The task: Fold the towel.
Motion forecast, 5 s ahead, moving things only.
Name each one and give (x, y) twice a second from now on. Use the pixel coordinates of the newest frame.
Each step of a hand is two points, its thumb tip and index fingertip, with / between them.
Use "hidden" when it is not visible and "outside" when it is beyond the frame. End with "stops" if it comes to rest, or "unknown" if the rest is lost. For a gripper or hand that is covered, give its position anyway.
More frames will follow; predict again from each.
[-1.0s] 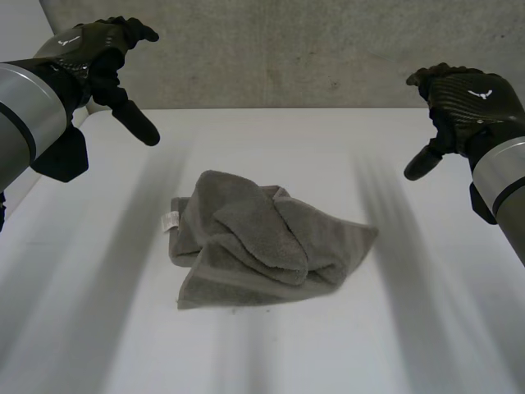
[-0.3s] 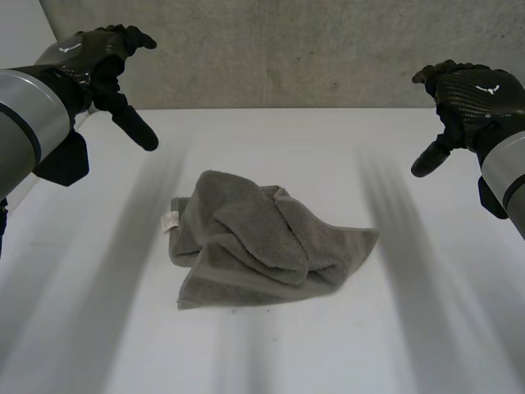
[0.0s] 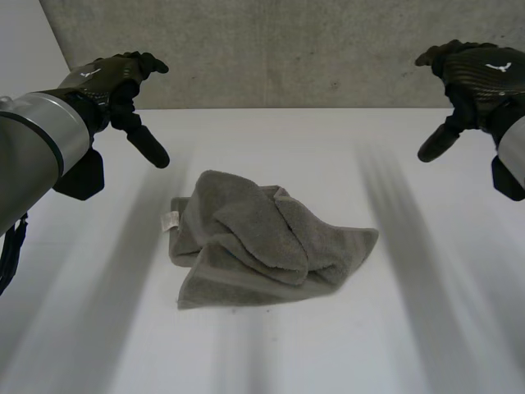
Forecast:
gray towel: (265, 244) (265, 241) (266, 238) (265, 246) (264, 261) (264, 264) (264, 264) (264, 264) (265, 251) (277, 221) (293, 208)
left hand: (164, 163)/(167, 70) (178, 172)/(183, 112) (192, 182)/(199, 153) (186, 236)/(198, 214) (168, 320)/(185, 287) (152, 304)/(172, 238) (124, 325)/(153, 267) (127, 336)/(151, 295) (130, 313)/(142, 298) (136, 283)/(147, 267) (112, 197)/(125, 177)
right hand: (422, 157)/(418, 63) (381, 174)/(373, 113) (340, 190)/(328, 162) (343, 240)/(320, 215) (376, 312)/(336, 270) (382, 270)/(339, 215) (339, 257)/(312, 241) (310, 257)/(300, 249) (348, 229)/(337, 218) (463, 182)/(444, 157) (489, 205)/(469, 182)

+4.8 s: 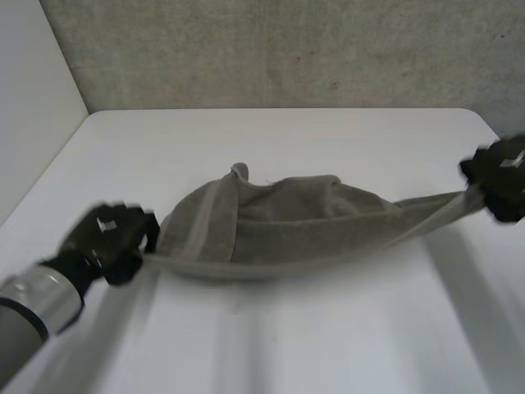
gray towel: (283, 223) (303, 176) (286, 65) (292, 205) (297, 211) (297, 211) (297, 212) (298, 213) (297, 210) (299, 211) (305, 233)
left hand: (138, 265)/(149, 253) (82, 115)/(96, 86) outside (155, 239)/(164, 229) (146, 231)/(153, 221) (143, 229)/(150, 220) (135, 227)/(144, 218) (132, 226)/(140, 217) (125, 233)/(133, 223) (119, 240)/(129, 228) (134, 229)/(148, 212)
right hand: (489, 205)/(469, 182) outside (504, 12)/(495, 2) (409, 260)/(389, 244) (435, 268)/(403, 205) (432, 288)/(399, 236) (411, 286)/(399, 256) (418, 293)/(406, 262) (454, 271)/(442, 248) (495, 231)/(481, 218) (485, 202)/(464, 188)

